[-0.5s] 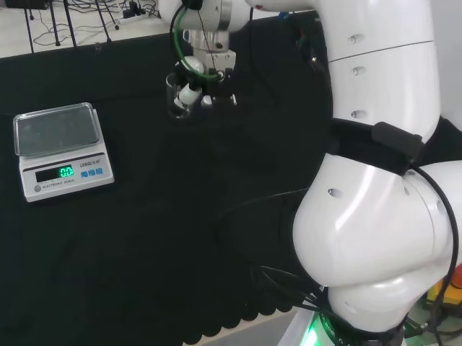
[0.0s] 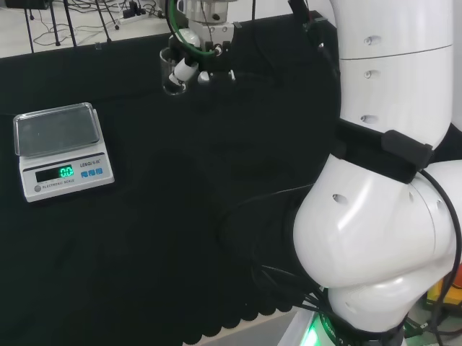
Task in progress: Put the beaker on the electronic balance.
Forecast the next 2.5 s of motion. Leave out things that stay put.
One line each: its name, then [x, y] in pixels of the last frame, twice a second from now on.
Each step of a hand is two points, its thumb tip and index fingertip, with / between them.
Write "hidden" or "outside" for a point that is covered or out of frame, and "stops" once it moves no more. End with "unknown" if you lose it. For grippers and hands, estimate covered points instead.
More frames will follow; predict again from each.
clear glass beaker: [173, 71] [128, 85] [87, 99] [75, 111] [78, 113] [82, 112]
robot hand: [173, 82]/[173, 53] [126, 99]/[124, 66] [84, 115]/[81, 80] [72, 126]/[68, 89] [74, 127]/[73, 83] [78, 126]/[77, 78]

